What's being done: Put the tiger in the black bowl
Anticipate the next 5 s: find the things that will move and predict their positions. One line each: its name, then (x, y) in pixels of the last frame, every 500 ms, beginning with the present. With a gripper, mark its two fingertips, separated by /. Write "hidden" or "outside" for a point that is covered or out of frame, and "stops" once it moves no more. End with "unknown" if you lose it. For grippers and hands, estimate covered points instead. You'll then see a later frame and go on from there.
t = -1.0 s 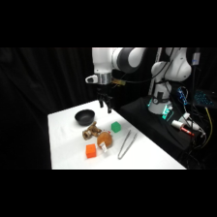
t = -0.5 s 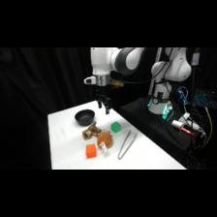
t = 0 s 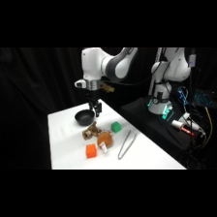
brown plush tiger: (91, 132) (91, 132) (91, 132) (91, 132) (88, 131) (87, 129) (86, 123) (82, 113) (83, 108) (83, 110) (84, 114)
gripper: (91, 109)/(97, 116) (88, 117)/(94, 124) (88, 123)/(93, 131) (85, 127)/(91, 135) (84, 127)/(88, 132) (86, 129)/(87, 130) (85, 123)/(86, 124) (81, 113)/(82, 114) (82, 108)/(82, 109) (81, 109)/(82, 110) (81, 108)/(82, 112)

